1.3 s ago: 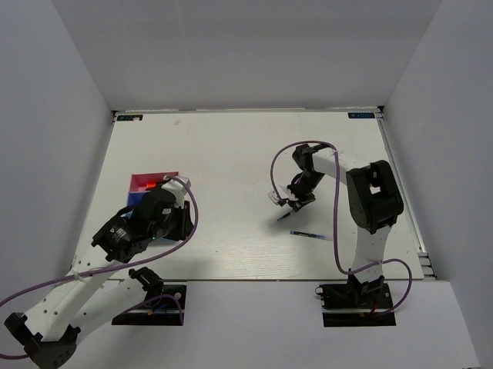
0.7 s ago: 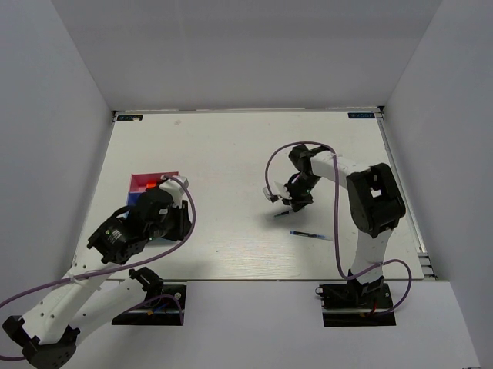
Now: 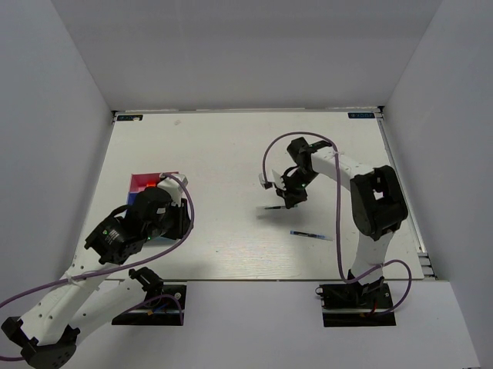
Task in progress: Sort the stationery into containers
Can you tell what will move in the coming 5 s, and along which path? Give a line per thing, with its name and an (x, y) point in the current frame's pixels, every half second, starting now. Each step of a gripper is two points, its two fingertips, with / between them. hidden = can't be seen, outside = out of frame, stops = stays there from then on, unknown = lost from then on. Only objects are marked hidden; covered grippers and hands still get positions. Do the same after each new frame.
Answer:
dark green pen: (275, 208) (259, 193) hidden hidden hidden (153, 228) (153, 228) hidden (153, 228) stops
robot's left gripper: (186, 223)/(193, 224) (190, 207)/(195, 209) (199, 201)/(204, 203) (201, 202)/(206, 205) (201, 206)/(203, 207) (212, 209)/(214, 211) (246, 214)/(257, 236) (279, 209)/(287, 228) (294, 220)/(298, 232) (303, 229)/(305, 242) (306, 233)/(306, 235)
robot's right gripper: (287, 207)/(287, 207) (241, 180)/(241, 180) (172, 207)/(172, 207) (158, 210)/(158, 210) (159, 218)/(159, 210) (194, 176)/(194, 176) (292, 183)/(297, 180) (320, 191)/(324, 190) (344, 186)/(346, 185) stops

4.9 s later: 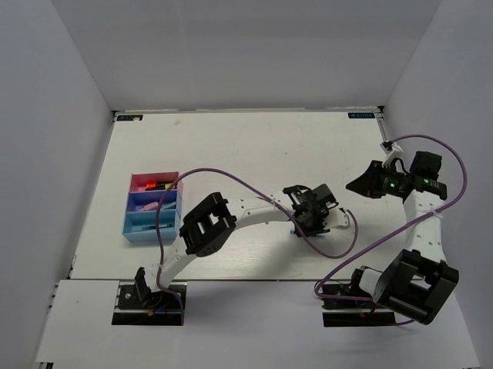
blue pen: (310, 234) (299, 242) (268, 252) (266, 252) (267, 251) hidden hidden hidden hidden hidden (155, 224)
robot's left gripper: (306, 231)/(306, 236) (294, 243)/(294, 244) (263, 254)/(263, 255) (260, 254)/(260, 255) (257, 251)/(257, 252) (211, 214)/(211, 215) (164, 216)/(164, 216) (158, 214)/(158, 214) (157, 215)/(161, 219) (152, 201)/(165, 212) (205, 204)/(223, 218)
robot's right gripper: (347, 185)/(348, 185) (347, 185)/(348, 185) (347, 185)/(347, 185) (348, 184)/(349, 184) (349, 184)/(350, 184) (348, 184)/(348, 184) (346, 185)/(346, 185) (346, 187)/(347, 187) (347, 186)/(348, 187) (347, 186)/(348, 186) (341, 178)/(360, 172)

